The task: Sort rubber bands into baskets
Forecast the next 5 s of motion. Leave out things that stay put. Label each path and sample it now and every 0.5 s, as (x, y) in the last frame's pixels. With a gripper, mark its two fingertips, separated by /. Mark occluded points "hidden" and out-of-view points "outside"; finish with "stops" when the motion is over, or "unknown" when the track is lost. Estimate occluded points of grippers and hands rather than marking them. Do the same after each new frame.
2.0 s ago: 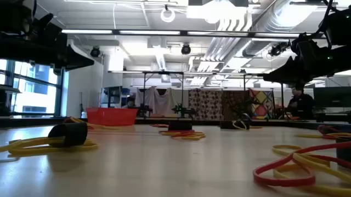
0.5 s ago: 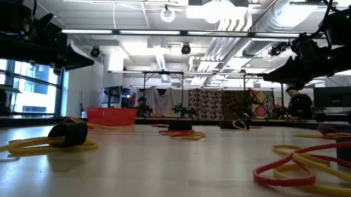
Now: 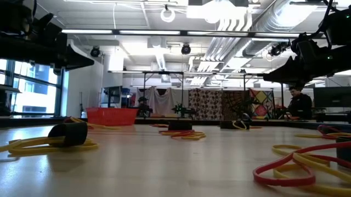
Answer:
robot's right gripper: (264, 79)/(264, 79) (264, 79)/(264, 79) (264, 79)/(264, 79) (261, 65)/(261, 65) (260, 41)/(260, 41) (246, 49)/(246, 49) (222, 41)/(222, 41) (203, 46)/(203, 46) (187, 57)/(189, 59) (178, 70)/(185, 75) (171, 79)/(178, 84)

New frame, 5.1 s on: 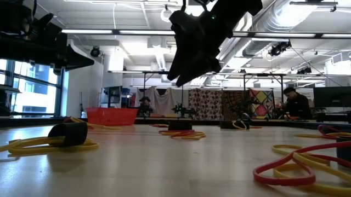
yellow rubber band: (184, 135) (184, 135) (184, 135) (184, 135) (185, 135) (185, 135) (185, 132) (183, 119) (175, 97) (174, 89) (175, 85)
red rubber band: (178, 134) (178, 134) (178, 134) (178, 134) (178, 134) (178, 134) (178, 131) (174, 127) (165, 131) stops
robot's right gripper: (169, 79)/(177, 85) (168, 78)/(176, 84) (181, 101)/(190, 104) (197, 118)/(205, 118) (199, 133)/(207, 131) (201, 138)/(203, 138) (197, 122)/(198, 122) (196, 104)/(196, 104) (178, 61)/(178, 61) (175, 53)/(175, 53) (174, 53)/(174, 53)

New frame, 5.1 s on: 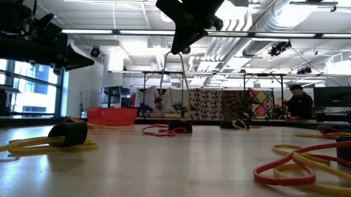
yellow rubber band: (175, 84) (220, 95) (264, 106) (298, 73) (331, 32) (318, 28) (278, 25) (190, 23) (153, 15) (127, 5) (112, 2)
robot's right gripper: (174, 53)/(174, 53) (190, 69)/(190, 69) (272, 77)/(272, 77) (317, 32)/(317, 32) outside outside outside outside outside outside outside

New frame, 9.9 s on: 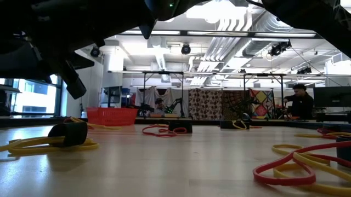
robot's right gripper: outside (12, 60)/(14, 61) (61, 75)/(61, 75) (68, 94)/(68, 94) (82, 91)/(82, 91) (131, 81)/(131, 81) (160, 76)/(160, 76) (203, 96)/(203, 96) (224, 113)/(225, 113) (225, 116)/(231, 116) (225, 118)/(230, 117)

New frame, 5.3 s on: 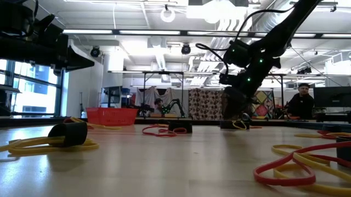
wide black rubber band: (228, 125) (227, 124) (210, 107) (216, 114) (233, 106) (256, 66) (329, 29) hidden hidden hidden hidden
robot's right gripper: (223, 119)/(226, 118) (222, 126)/(223, 126) (201, 103)/(201, 103) (208, 112)/(208, 112) (218, 119)/(219, 119) (241, 62)/(241, 62) (317, 39)/(317, 39) outside outside outside outside

